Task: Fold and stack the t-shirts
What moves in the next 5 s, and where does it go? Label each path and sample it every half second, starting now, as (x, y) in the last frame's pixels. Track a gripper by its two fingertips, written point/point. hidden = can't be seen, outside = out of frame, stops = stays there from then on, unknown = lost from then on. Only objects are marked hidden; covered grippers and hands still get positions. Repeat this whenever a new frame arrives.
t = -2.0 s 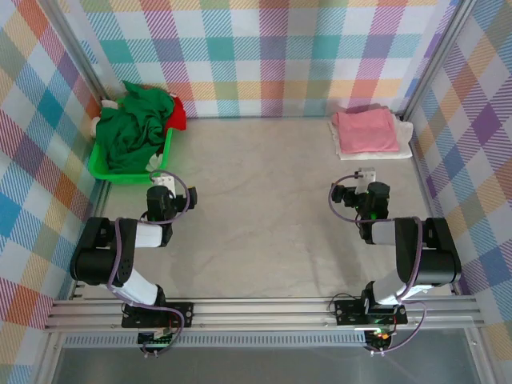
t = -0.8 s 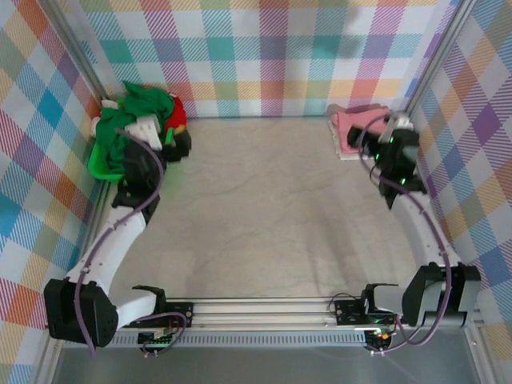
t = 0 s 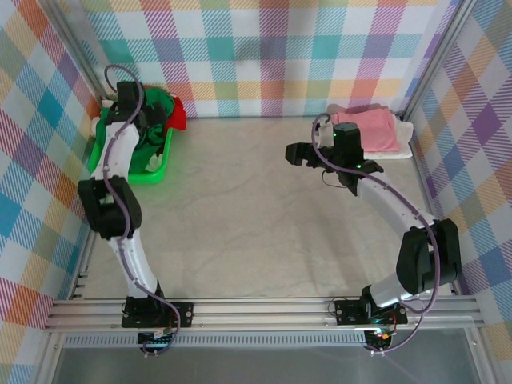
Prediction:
green t-shirt: (133, 130) (133, 129) (134, 117) (212, 96) (282, 186) (282, 186) (281, 185) (276, 185) (255, 183) (256, 177) (273, 186)
robot's left gripper: (131, 124)/(156, 114) (146, 134)/(147, 133) (118, 74)/(119, 74) (187, 27)/(187, 27) (238, 127)/(263, 128) (220, 220)/(238, 221) (239, 230)/(245, 230) (225, 208)/(225, 208) (176, 134)/(176, 134) (148, 96)/(148, 97) (199, 95)/(199, 95)
robot's right gripper: (288, 149)/(307, 149) (286, 149)/(305, 148) (286, 139)/(306, 137) (301, 129)/(325, 130) (320, 151)/(344, 156) (269, 200)/(286, 196) (275, 213)/(280, 212) (283, 186)/(283, 186) (315, 135)/(315, 135) (389, 117)/(389, 117) (326, 55)/(326, 55)

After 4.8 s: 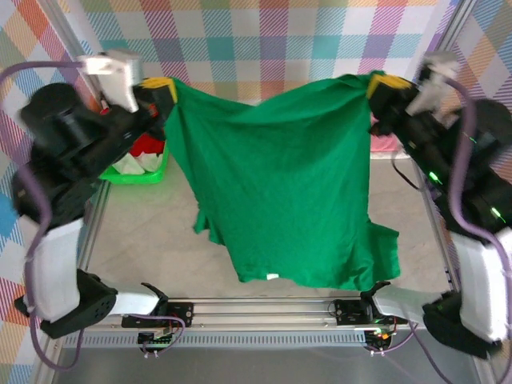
green t-shirt: (284, 182) (258, 190) (261, 201) (261, 201) (252, 201) (246, 198) (244, 197) (241, 201) (241, 204) (252, 191) (259, 182)
robot's left gripper: (174, 81)/(174, 81) (163, 143)/(177, 142) (186, 157)/(203, 156) (205, 186)/(214, 183) (191, 227)/(199, 223) (185, 207)/(193, 203) (216, 154)/(220, 153) (201, 169)/(203, 168) (201, 175)/(204, 173) (225, 164)/(227, 162) (204, 147)/(207, 145)
robot's right gripper: (374, 76)/(374, 76) (270, 78)/(288, 78) (296, 120)/(315, 121) (314, 180)/(320, 182) (292, 178)/(297, 180) (264, 161)/(271, 163) (299, 175)/(309, 178) (316, 175)/(326, 180) (301, 164)/(307, 167) (310, 144)/(314, 147) (309, 135)/(315, 140)

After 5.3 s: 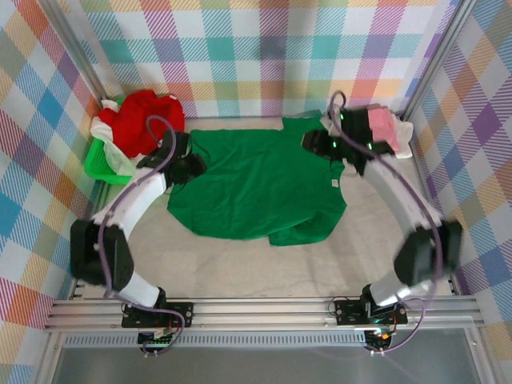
robot's left gripper: (189, 173)/(199, 167) (178, 221)/(190, 215) (186, 217)/(191, 215) (179, 221)/(179, 221) (177, 218)/(193, 213) (187, 220)/(188, 219) (184, 218)/(184, 218) (177, 217)/(177, 217) (173, 217)/(173, 216) (166, 220)/(169, 219) (170, 220)/(179, 217)
robot's right gripper: (306, 142)/(316, 146) (308, 227)/(318, 229) (302, 223)/(313, 225) (302, 223)/(313, 225) (299, 229)/(309, 231) (274, 246)/(286, 243) (271, 244)/(280, 240) (284, 236)/(284, 236) (319, 236)/(319, 236) (321, 232)/(323, 232) (314, 230)/(322, 229)

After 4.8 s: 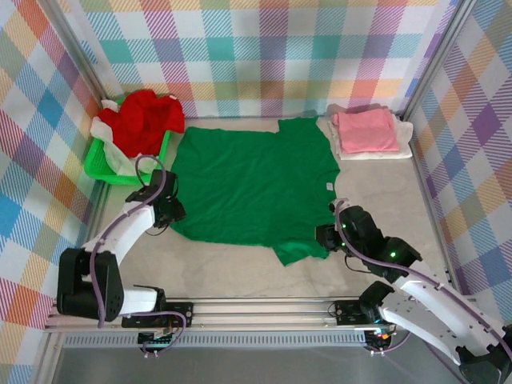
robot's left gripper: (166, 219)/(177, 214) (174, 217)/(175, 217) (166, 226)/(175, 222) (177, 222)/(179, 221) (169, 225)/(170, 225) (165, 238)/(166, 238) (166, 241)/(166, 241) (166, 242)/(166, 241) (163, 242)/(163, 242) (166, 220)/(166, 220) (170, 207)/(171, 207)
robot's right gripper: (318, 229)/(324, 228) (309, 226)/(319, 224) (302, 223)/(313, 220) (299, 220)/(310, 217) (298, 220)/(310, 217) (320, 244)/(334, 248) (317, 255)/(327, 261) (324, 251)/(324, 251) (336, 245)/(336, 245) (342, 227)/(342, 227) (336, 212)/(336, 212)

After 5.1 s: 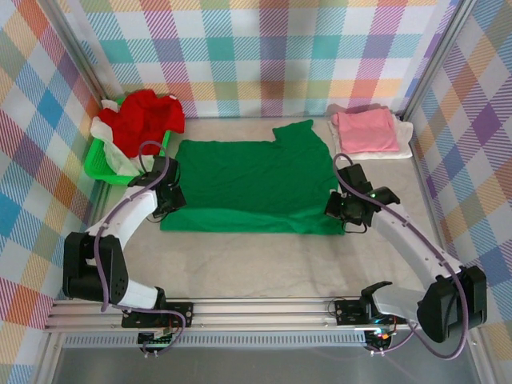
robot's left gripper: (170, 206)/(171, 206) (161, 193)/(172, 190) (165, 206)/(176, 202) (180, 213)/(189, 210) (180, 209)/(190, 206) (181, 210)/(192, 206) (180, 208)/(190, 205) stops
robot's right gripper: (335, 210)/(335, 210) (323, 182)/(331, 185) (314, 198)/(321, 201) (301, 207)/(308, 212) (299, 214)/(306, 220) (297, 213)/(300, 215) (294, 201)/(297, 202) (297, 219)/(304, 224) (292, 217)/(297, 221) (291, 212)/(298, 217) (292, 197)/(292, 197)

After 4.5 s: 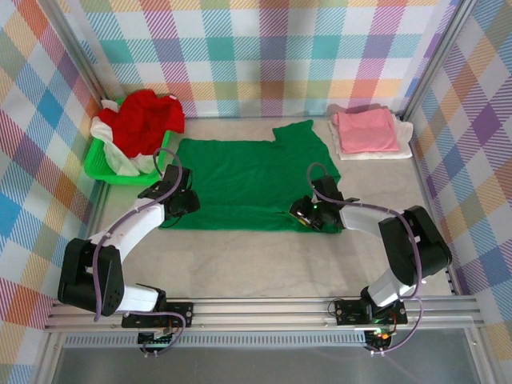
green t-shirt: (255, 183) (255, 183) (255, 183) (255, 183) (258, 193) (262, 202) stops
robot's left gripper: (183, 206)/(194, 203) (181, 205)/(191, 202) (178, 201)/(189, 198) (182, 207)/(193, 204) (180, 220)/(190, 214) (183, 236)/(193, 229) (180, 156)/(194, 152) (178, 160)/(197, 156) (175, 165)/(195, 160) (176, 166)/(194, 161) (178, 159)/(195, 154)
robot's right gripper: (291, 212)/(298, 217) (292, 197)/(292, 198) (280, 179)/(289, 184) (303, 190)/(310, 193) (305, 206)/(310, 209) (315, 215)/(322, 221) (299, 124)/(310, 127) (299, 132)/(312, 134) (294, 136)/(305, 137) (299, 140)/(299, 140) (304, 120)/(305, 120)

